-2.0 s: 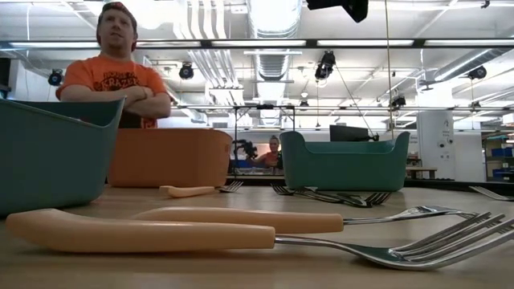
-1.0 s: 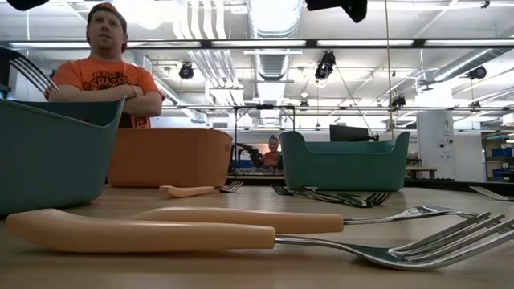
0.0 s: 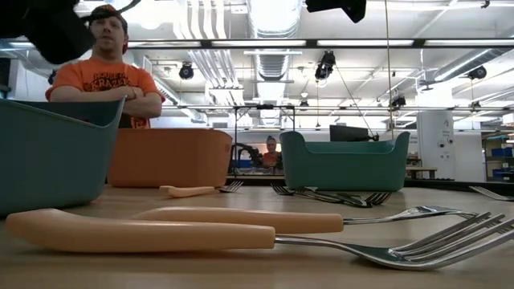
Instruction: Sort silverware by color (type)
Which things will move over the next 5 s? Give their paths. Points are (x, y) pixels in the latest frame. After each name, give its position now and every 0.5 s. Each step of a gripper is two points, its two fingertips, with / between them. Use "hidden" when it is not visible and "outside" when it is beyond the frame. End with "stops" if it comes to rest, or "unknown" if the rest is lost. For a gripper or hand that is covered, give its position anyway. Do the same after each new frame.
robot's left gripper: outside outside outside outside outside outside outside (91, 2)/outside outside outside outside
robot's right gripper: (308, 7)/(309, 11) (308, 7)/(309, 11) (308, 7)/(309, 11) outside outside outside outside outside outside outside (320, 65)/(324, 70)

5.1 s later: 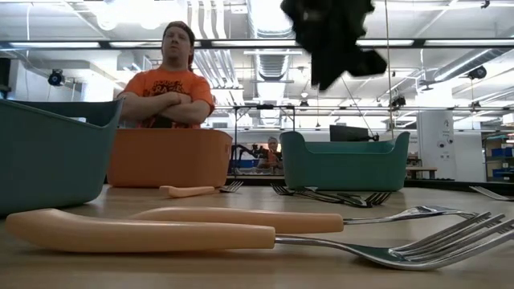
black fork: (328, 196) (328, 196) (328, 196) (327, 196) (323, 194) (318, 184) (308, 161) (277, 29) hidden hidden hidden
black fork: (361, 199) (361, 199) (361, 199) (361, 199) (365, 199) (383, 198) (398, 197) stops
robot's right gripper: (320, 89)/(324, 92) (328, 164)/(332, 165) (311, 171)/(320, 171) (312, 189)/(327, 188) (309, 189)/(317, 189) (316, 192)/(316, 192) (306, 157)/(306, 157) (264, 16)/(264, 16) outside outside outside

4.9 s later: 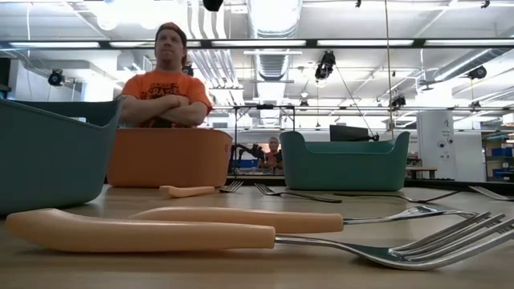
black fork: hidden hidden hidden (208, 43) (188, 84) (182, 110) (178, 123) (174, 127) (172, 128) hidden hidden
robot's left gripper: outside outside outside (209, 55)/(209, 55) (189, 95)/(189, 95) (174, 122)/(174, 122) (172, 135)/(172, 135) (171, 136)/(171, 136) (163, 136)/(163, 136) (161, 138)/(161, 138) (162, 143)/(162, 143)
robot's right gripper: outside outside outside outside/(282, 0) outside/(289, 9) (286, 14)/(292, 25) (289, 26)/(296, 35) (290, 27)/(296, 36) (290, 27)/(296, 36) (290, 28)/(297, 37) (295, 43)/(303, 50)

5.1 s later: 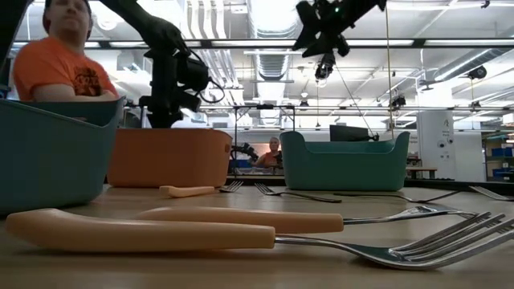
robot's left gripper: (162, 144)/(162, 144) (157, 153)/(157, 153) (155, 159)/(155, 159) (161, 161)/(161, 161) (161, 161)/(161, 161) (162, 161)/(161, 160) (192, 125)/(192, 124) (214, 66)/(214, 64) (238, 11)/(238, 7) outside outside
robot's right gripper: (294, 50)/(302, 56) (293, 68)/(302, 72) (294, 66)/(302, 70) (295, 68)/(303, 71) (295, 69)/(303, 73) (295, 69)/(303, 72) (290, 60)/(297, 67) (275, 36)/(280, 51) (334, 50)/(345, 66) (390, 56)/(400, 70) (441, 96)/(455, 102)

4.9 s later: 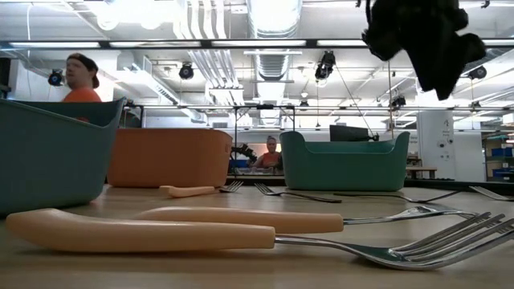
silver fork: hidden hidden hidden hidden hidden (509, 201) (439, 165) (368, 128) (316, 107) (336, 141) hidden
robot's right gripper: (433, 90)/(445, 98) outside outside outside outside outside (490, 147)/(495, 148) (341, 68)/(344, 69) (312, 110)/(313, 111) (329, 144)/(328, 144) (326, 167)/(326, 167)

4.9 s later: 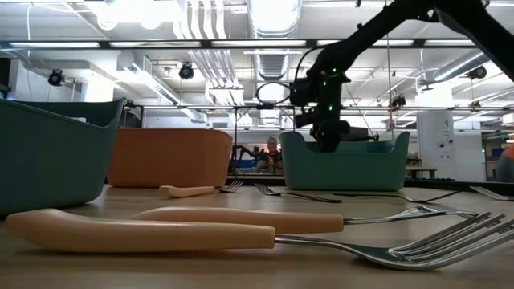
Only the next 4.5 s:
robot's left gripper: outside outside outside outside (202, 15)/(203, 12) (213, 57)/(215, 53) (208, 89)/(212, 86) (197, 112)/(201, 109) (218, 119)/(222, 116) (208, 149)/(212, 148)
robot's right gripper: (327, 162)/(326, 162) (327, 169)/(326, 169) (326, 165)/(325, 165) (322, 131)/(323, 131) (314, 62)/(319, 66) (329, 29)/(331, 33) (333, 37)/(335, 40) (336, 47)/(338, 50) stops

